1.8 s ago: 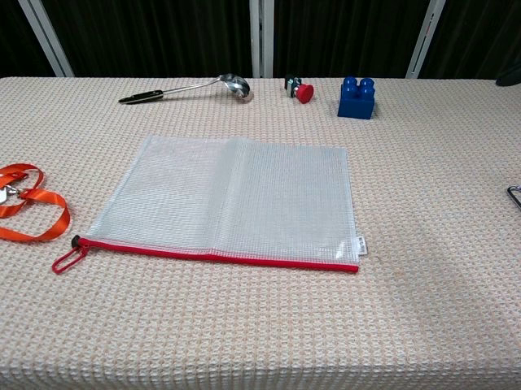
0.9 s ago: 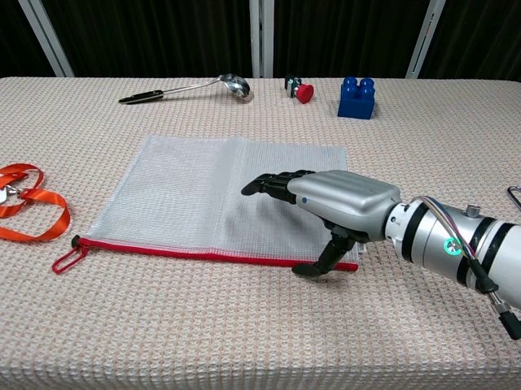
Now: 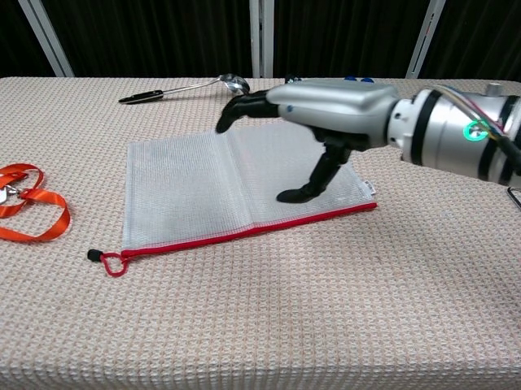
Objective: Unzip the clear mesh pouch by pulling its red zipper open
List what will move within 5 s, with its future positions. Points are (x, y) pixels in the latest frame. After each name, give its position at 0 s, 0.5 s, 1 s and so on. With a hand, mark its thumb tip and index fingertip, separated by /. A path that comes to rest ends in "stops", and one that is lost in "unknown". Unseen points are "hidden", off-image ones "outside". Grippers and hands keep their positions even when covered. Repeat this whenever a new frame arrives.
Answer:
clear mesh pouch with red zipper: (239, 184) (239, 184) (239, 184) (239, 184) (239, 184) (239, 184) (239, 184) (239, 182) (240, 176) (243, 166) (244, 160)
left robot hand: outside outside outside outside outside outside outside outside outside (94, 166)/(105, 118) (131, 167)/(143, 132)
right robot hand: (278, 197)/(218, 131) (166, 236)/(122, 211) (132, 263)/(101, 256) (145, 272)/(106, 258) (153, 280)/(111, 261) (145, 279)/(118, 267) (131, 269)/(121, 266) (117, 252)/(112, 250) (116, 196)/(112, 194) (120, 148)/(115, 146) (110, 127)/(106, 125)

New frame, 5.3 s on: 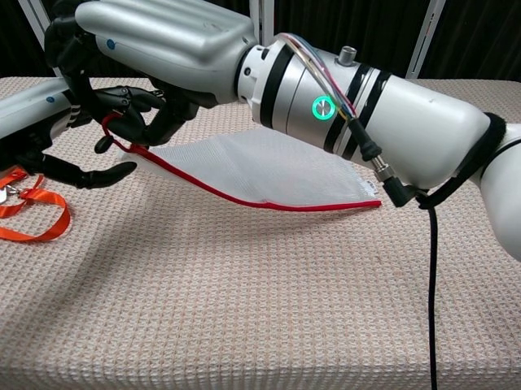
clear mesh pouch with red zipper: (244, 159) (242, 159) (239, 158) (232, 154) (222, 150) (215, 149) (210, 148) (198, 145) (182, 141) (173, 136) (178, 138)
left robot hand: (135, 165)/(143, 134) (138, 164)/(144, 144) (131, 154)/(135, 138) (121, 136)/(131, 121) (110, 116)/(118, 100) (93, 101)/(99, 85) (76, 88)/(81, 75) (63, 82)/(73, 74) (42, 71)/(52, 65) (36, 77)/(46, 70) (43, 86)/(50, 77)
right robot hand: (110, 124)/(106, 121) (106, 123)/(101, 120) (110, 129)/(107, 126) (126, 131)/(121, 128) (143, 126)/(137, 123) (154, 124)/(148, 119) (163, 124)/(156, 116) (196, 126)/(191, 118) (246, 145)/(240, 137) (325, 187)/(320, 180) (385, 207)/(380, 199)

